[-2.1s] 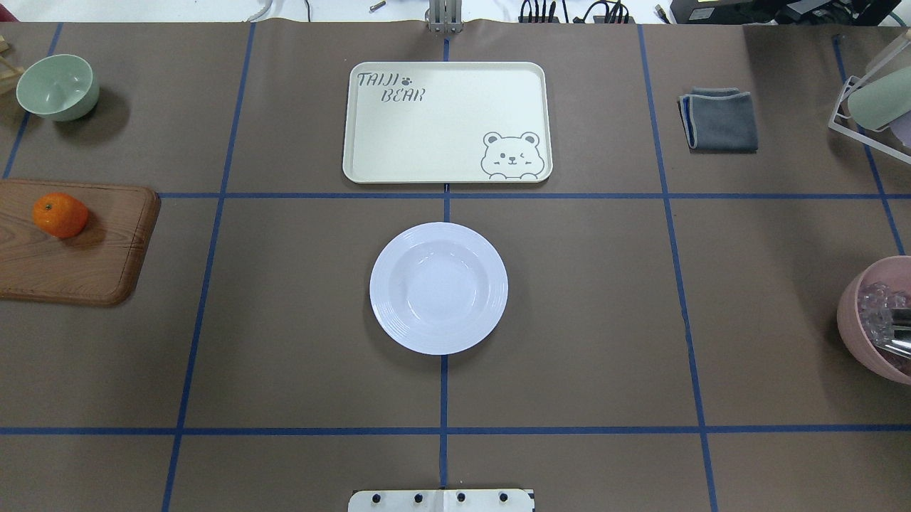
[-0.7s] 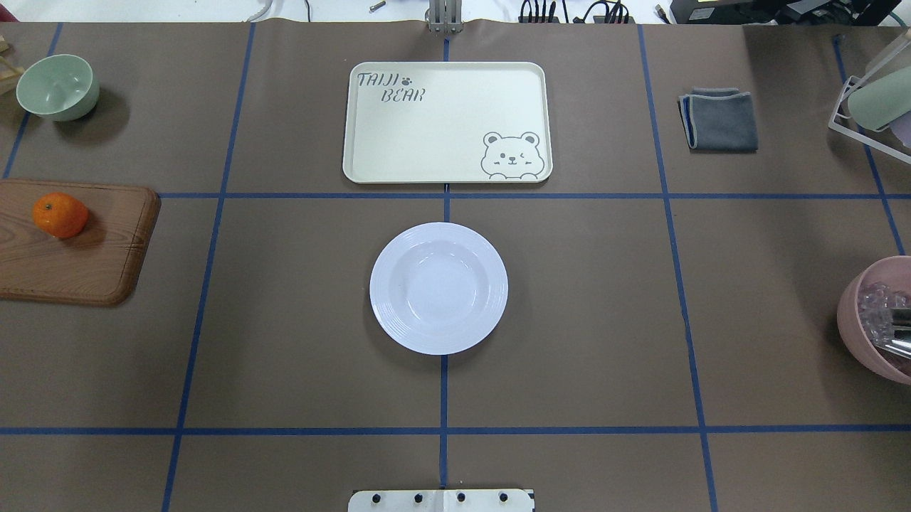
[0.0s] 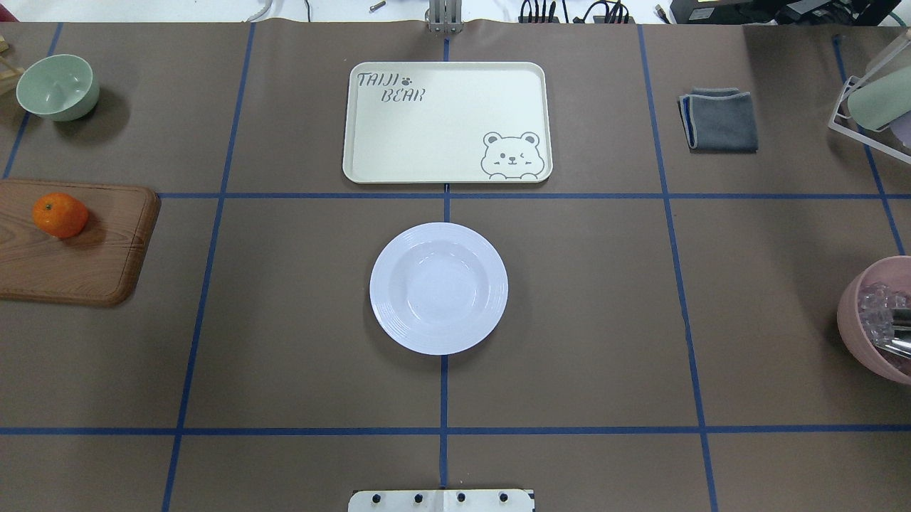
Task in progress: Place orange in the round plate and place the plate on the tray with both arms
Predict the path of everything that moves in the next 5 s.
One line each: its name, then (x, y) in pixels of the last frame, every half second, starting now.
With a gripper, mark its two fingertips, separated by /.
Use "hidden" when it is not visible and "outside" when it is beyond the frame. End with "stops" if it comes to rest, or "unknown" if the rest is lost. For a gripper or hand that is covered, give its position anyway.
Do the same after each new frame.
orange: (60, 215) (60, 215) (60, 215) (60, 215) (61, 216) (62, 217) (65, 217) (120, 213) (175, 209) (297, 235) (409, 274)
robot's left gripper: outside outside/(4, 180) (15, 169)/(60, 189) (32, 182)/(77, 201) (34, 186)/(79, 203) (37, 192)/(81, 210) (45, 202)/(87, 219) (51, 215)/(85, 227) (135, 196)/(172, 200) (290, 232)/(330, 228) (395, 275)/(437, 269)
robot's right gripper: outside outside outside outside outside (907, 170)/outside (902, 172)/outside (896, 173)/outside (885, 169)/outside (869, 172)/outside (858, 174)/outside

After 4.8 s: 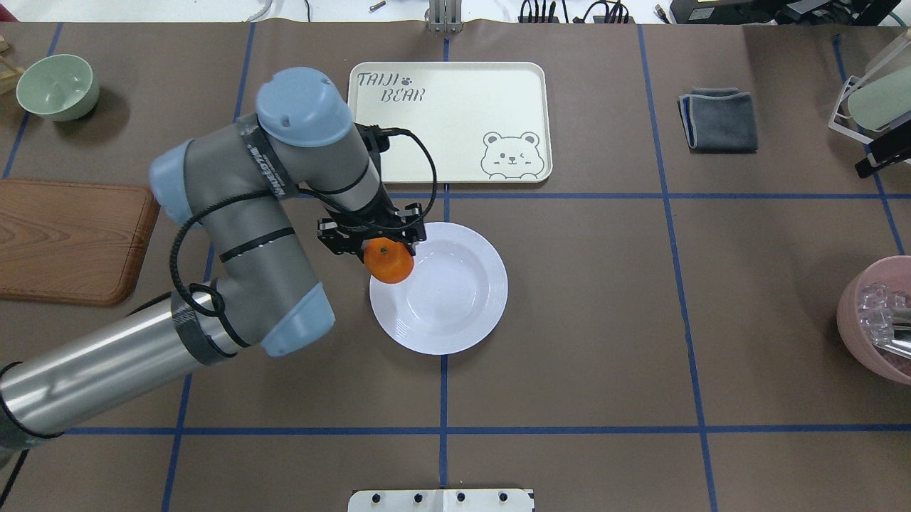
orange: (389, 259) (439, 296) (443, 299) (445, 293) (448, 287) stops
robot's left gripper: (366, 257)/(408, 251) (417, 293)/(459, 288) (420, 294)/(461, 289) (422, 288)/(462, 284) (418, 282)/(468, 276) (394, 258)/(449, 250) (298, 214)/(354, 209) (235, 190)/(290, 189) stops
robot's right gripper: (862, 173)/outside (856, 174)/(910, 172) (854, 177)/(907, 174) (851, 179)/(904, 176) (835, 172)/(889, 170) (765, 171)/(819, 173) (632, 216)/(681, 228) (530, 253)/(571, 278) (506, 270)/(539, 298) (483, 287)/(513, 314) (474, 284)/(503, 310)

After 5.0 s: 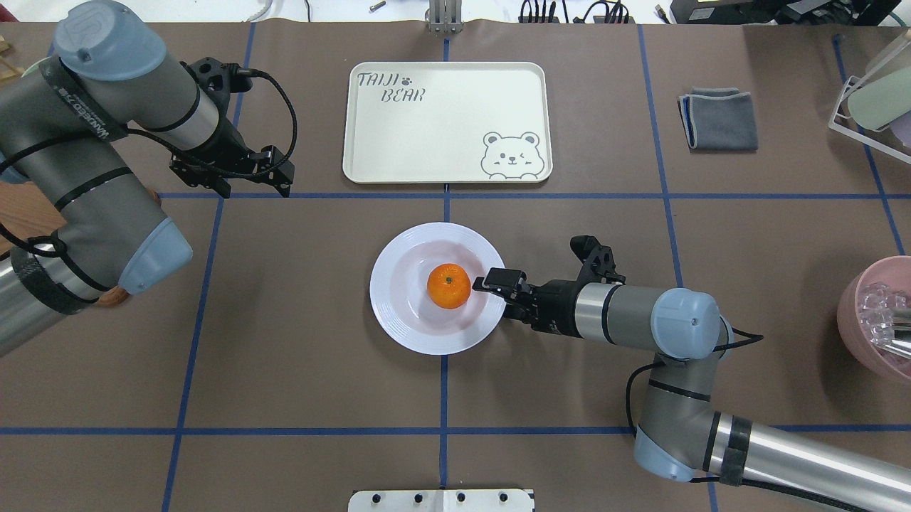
orange: (448, 286) (444, 284) (431, 277) (429, 244) (428, 211) (426, 178) (435, 137) (446, 94) stops
white round plate: (438, 287) (434, 286) (421, 280) (428, 250) (435, 220) (442, 190) (446, 148) (450, 105) (446, 106) (443, 111) (441, 112)
robot's right gripper: (475, 285)/(504, 311) (468, 283)/(491, 303) (467, 287)/(476, 295) (461, 284)/(463, 286) (464, 252)/(465, 253) (484, 207)/(485, 209) (491, 158)/(491, 160) (472, 128)/(472, 130) (468, 128)/(468, 130) (449, 135)/(452, 153) (462, 170)/(472, 213)

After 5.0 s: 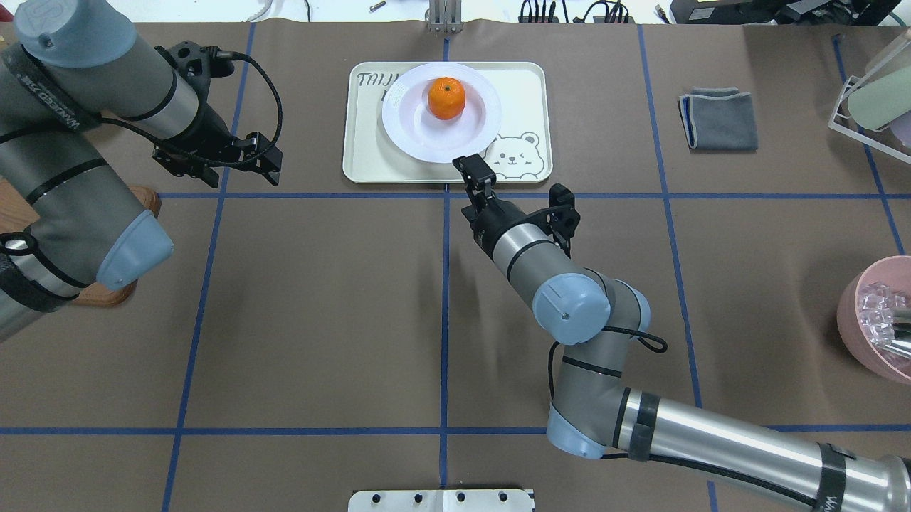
robot's left gripper: (219, 181)/(275, 179) (215, 174)/(271, 173) (188, 151)/(244, 154) (87, 118)/(144, 133) outside/(30, 127) outside outside outside outside outside outside
robot's right gripper: (460, 166)/(469, 209) (483, 212)/(513, 241) (565, 155)/(607, 171) (700, 127)/(750, 123) (897, 141)/outside outside outside outside outside outside outside

